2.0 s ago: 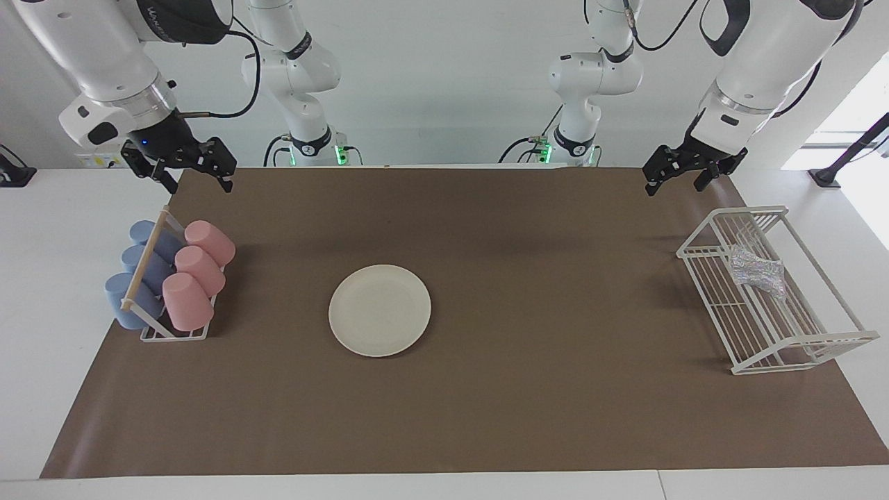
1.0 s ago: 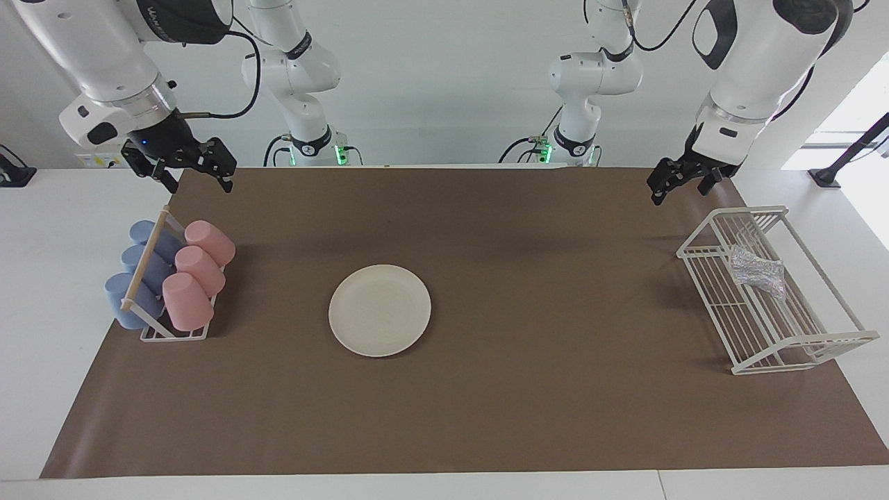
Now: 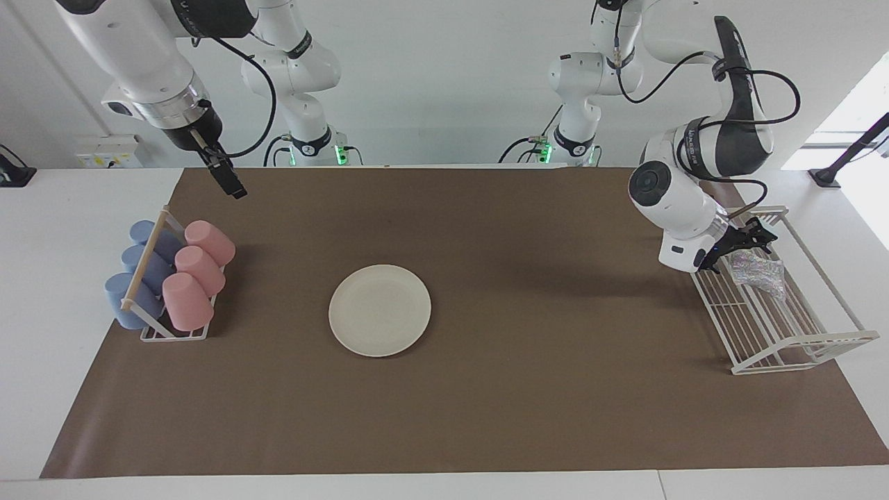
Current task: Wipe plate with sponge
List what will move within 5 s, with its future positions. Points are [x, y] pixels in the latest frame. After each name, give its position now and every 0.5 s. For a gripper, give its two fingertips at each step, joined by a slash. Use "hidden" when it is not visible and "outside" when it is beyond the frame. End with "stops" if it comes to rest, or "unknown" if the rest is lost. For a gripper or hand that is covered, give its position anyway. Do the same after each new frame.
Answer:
silver mesh sponge: [757, 271] [758, 272] [765, 279] [754, 279] [679, 250] [596, 217] [534, 192] [494, 177] [474, 171] stops
robot's left gripper: [721, 269]/[768, 249] [726, 275]/[767, 257] [748, 271]/[751, 270] [747, 270]/[749, 269] [669, 233]/[671, 232] [600, 200]/[602, 200] [545, 175]/[546, 176] [500, 163]/[500, 164] [488, 161]/[488, 162] stops
robot's right gripper: [219, 161]/[239, 194] [246, 154]/[250, 193] [249, 152]/[254, 191] [256, 150]/[261, 190] [272, 148]/[275, 187] [299, 143]/[301, 182] [351, 138]/[350, 176] [411, 134]/[410, 168] [455, 134]/[461, 160] [460, 145]/[465, 169] [460, 149]/[465, 172]

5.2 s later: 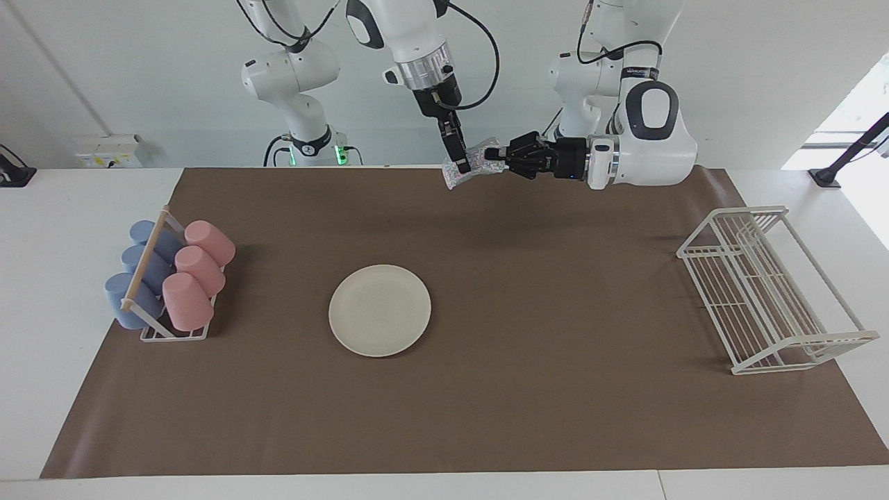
silver mesh sponge: [472, 164] [474, 165] [474, 166] [453, 184] [429, 223] [405, 265] [381, 281] [375, 293] [371, 293] [400, 289] [392, 295]
robot's left gripper: [488, 154]/[488, 155] [488, 153]/[488, 155] [489, 150]/[491, 159] [503, 148]/[511, 174] [540, 171]/[556, 192] [575, 198]/[601, 211] [599, 208]/[631, 218] [601, 210]/[634, 219] [601, 212]/[634, 220] stops
robot's right gripper: [463, 154]/[466, 172] [470, 163]/[471, 165] [470, 163]/[471, 166] [452, 173]/[453, 175] [432, 231]/[433, 234] [392, 269]/[393, 272] [383, 281]/[383, 284] [368, 294]/[368, 297] [365, 296]/[365, 299] [395, 293]/[395, 296] [387, 298]/[387, 301]

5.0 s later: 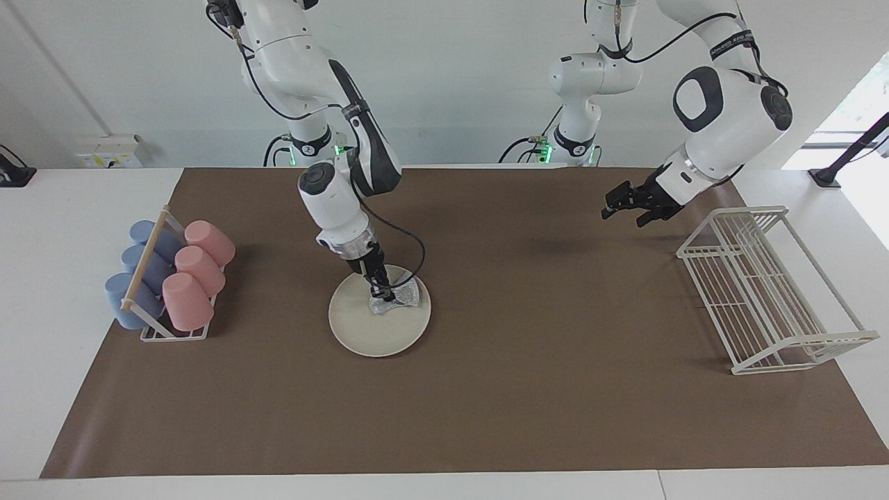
silver mesh sponge: [394, 294] [379, 302] [393, 297] [399, 279] [392, 253] [391, 198] [410, 175] [420, 176] [424, 183] stops
robot's left gripper: [606, 217]/[638, 224] [605, 218]/[638, 225] [601, 221]/[633, 224] [595, 223]/[628, 226] [578, 219]/[604, 223] [540, 200]/[557, 210] [517, 183]/[526, 195] [473, 169]/[479, 179] [440, 166]/[448, 175] [440, 175]/[442, 177] [440, 176]/[441, 177]
robot's right gripper: [389, 298]/[389, 300] [358, 308]/[358, 311] [399, 297]/[400, 300] [400, 293]/[401, 296] [387, 260]/[388, 264] [386, 197]/[387, 201] [406, 170]/[406, 173] [417, 178]/[418, 182] stops

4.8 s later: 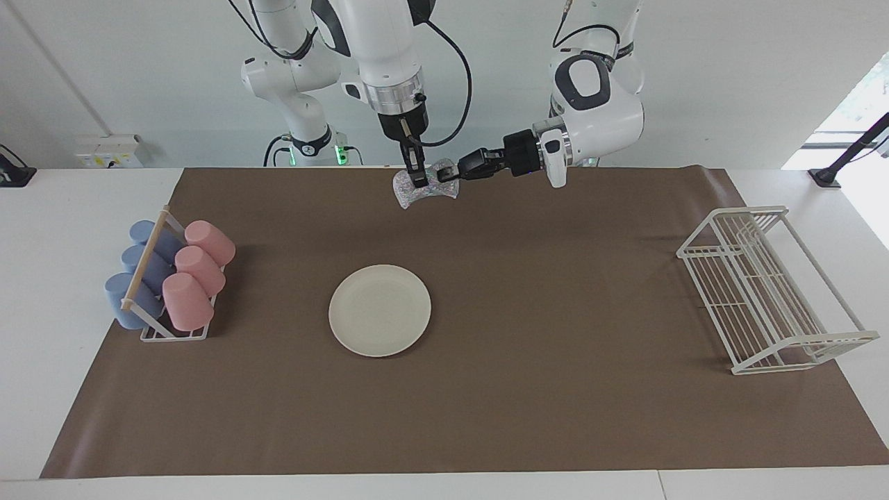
silver mesh sponge: [426, 183] [426, 185] [448, 206] [522, 232] [596, 238] [676, 237] [760, 234] [788, 248] [778, 261] [765, 271] [757, 274]
robot's left gripper: [441, 176]/[441, 177] [441, 176]/[441, 177] [456, 194]/[457, 195] [535, 229]/[536, 229] [601, 227]/[602, 227] [676, 223]/[679, 222] [763, 215]/[766, 214] [784, 237]/[787, 235] [757, 261]/[759, 259] [751, 267]/[753, 265] [734, 279]/[763, 256]
robot's right gripper: [421, 182]/[422, 186] [381, 169]/[395, 191] [261, 178]/[297, 197] [199, 181]/[244, 188] [194, 179]/[243, 180] [180, 182]/[231, 183] [167, 181]/[218, 182] [170, 184]/[221, 184] stops

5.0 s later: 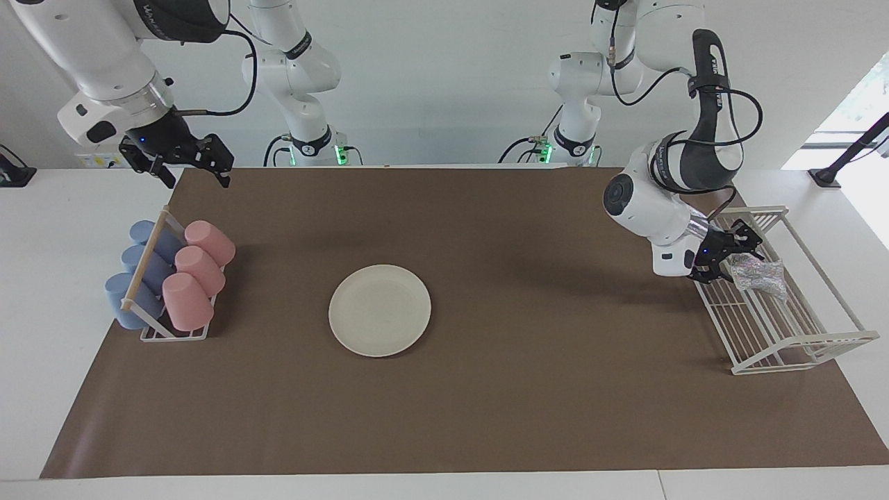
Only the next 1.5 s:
robot's left gripper: [735, 278]/[762, 256] [727, 282]/[764, 251] [709, 260]/[750, 232] [654, 198]/[696, 182]

